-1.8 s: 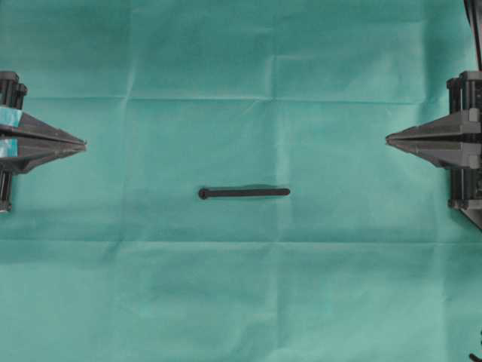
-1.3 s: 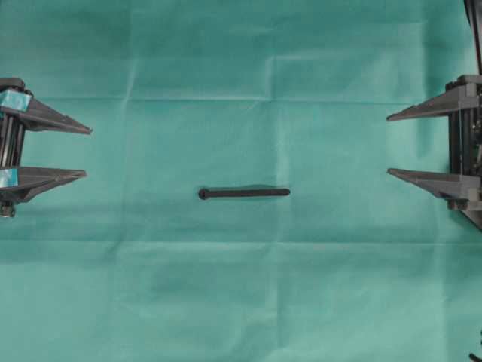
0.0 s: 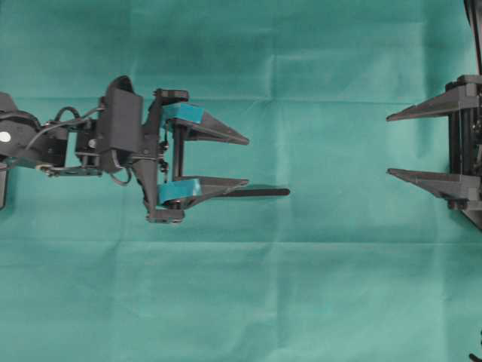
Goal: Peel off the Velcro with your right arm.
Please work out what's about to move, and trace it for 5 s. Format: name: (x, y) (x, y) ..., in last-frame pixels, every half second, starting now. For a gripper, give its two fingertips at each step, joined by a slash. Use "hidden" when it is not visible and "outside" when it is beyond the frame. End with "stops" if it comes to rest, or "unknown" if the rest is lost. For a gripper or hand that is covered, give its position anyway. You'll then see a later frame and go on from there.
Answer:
black Velcro strap: (244, 193) (244, 193) (244, 193) (244, 193) (244, 193) (243, 191) (242, 189) (245, 184) (242, 173) (232, 162) (226, 157)
robot's left gripper: (253, 142)/(252, 190) (250, 152)/(250, 196) (249, 164)/(249, 204) (244, 176)/(244, 212) (249, 180)/(249, 215) (249, 183)/(249, 213) (243, 197)/(243, 202) (250, 189)/(250, 194) (244, 178)/(244, 183) (231, 164)/(232, 170) (221, 160)/(221, 163)
robot's right gripper: (398, 173)/(394, 120) (398, 173)/(394, 120) (398, 173)/(395, 120) (399, 174)/(395, 121) (399, 175)/(395, 122) (399, 175)/(395, 122) (400, 174)/(397, 122) (401, 176)/(397, 123) (400, 175)/(397, 117) (361, 174)/(360, 117) (323, 170)/(322, 117)

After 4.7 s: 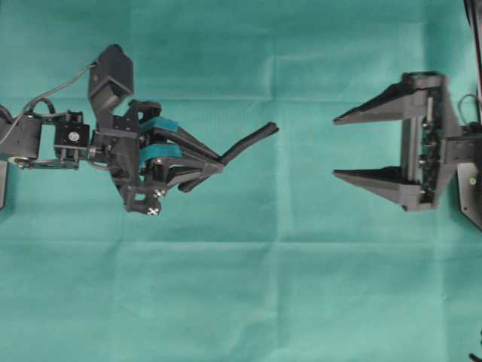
black Velcro strap: (227, 157) (225, 158) (222, 159) (221, 159) stops
robot's left gripper: (225, 160)/(225, 165) (220, 162)/(221, 166) (219, 163)/(220, 167) stops
robot's right gripper: (342, 174)/(340, 120) (315, 167)/(314, 115) (296, 169)/(294, 118) (280, 171)/(277, 121) (277, 172)/(273, 123) (274, 164)/(272, 131) (269, 154)/(268, 136) (267, 145)/(267, 142) (266, 142)/(266, 139) (266, 138)/(266, 138) (265, 144)/(265, 144)

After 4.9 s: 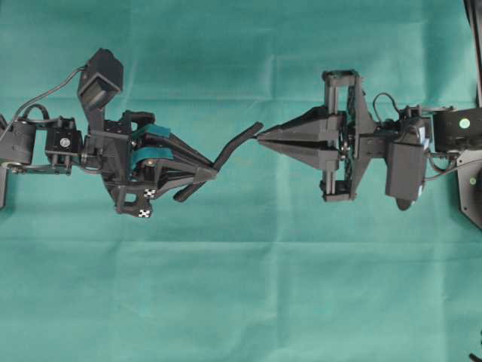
black Velcro strap: (219, 161) (218, 163) (217, 167) (216, 173) (215, 179) (212, 172) (209, 165) (202, 167) (200, 175) (204, 174) (213, 171)
robot's left gripper: (217, 166)/(218, 170) (218, 167)/(218, 171) (218, 167)/(218, 171) (217, 168)/(217, 172) (216, 168)/(217, 172) (216, 168)/(217, 172) (210, 167)/(210, 171) (207, 170)/(207, 174) (206, 173)/(206, 177) (206, 173)/(206, 177) (207, 162)/(208, 166)
robot's right gripper: (266, 141)/(266, 140) (260, 159)/(260, 159) (240, 165)/(240, 165) (232, 187)/(231, 186) (229, 211)/(229, 211) (228, 214)/(227, 213) (222, 164)/(222, 164) (204, 163)/(204, 162) (203, 182)/(202, 181) (208, 189)/(208, 188) (218, 204)/(218, 204)

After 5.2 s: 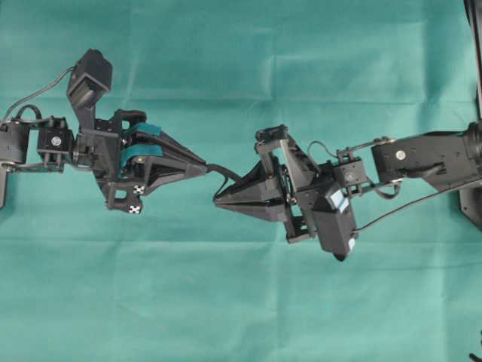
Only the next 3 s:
black Velcro strap: (215, 171) (217, 167) (211, 155) (199, 148) (195, 148) (193, 151) (193, 152)
robot's left gripper: (207, 161)/(208, 165) (208, 160)/(208, 164) (202, 154)/(203, 158) (179, 148)/(179, 151) (174, 147)/(175, 151) (174, 151)/(174, 156) (173, 156)/(173, 161)
robot's right gripper: (221, 205)/(221, 204) (231, 204)/(230, 203) (253, 210)/(247, 193) (275, 201)/(271, 183) (285, 189)/(282, 171) (285, 176)/(284, 157) (288, 171)/(288, 153)

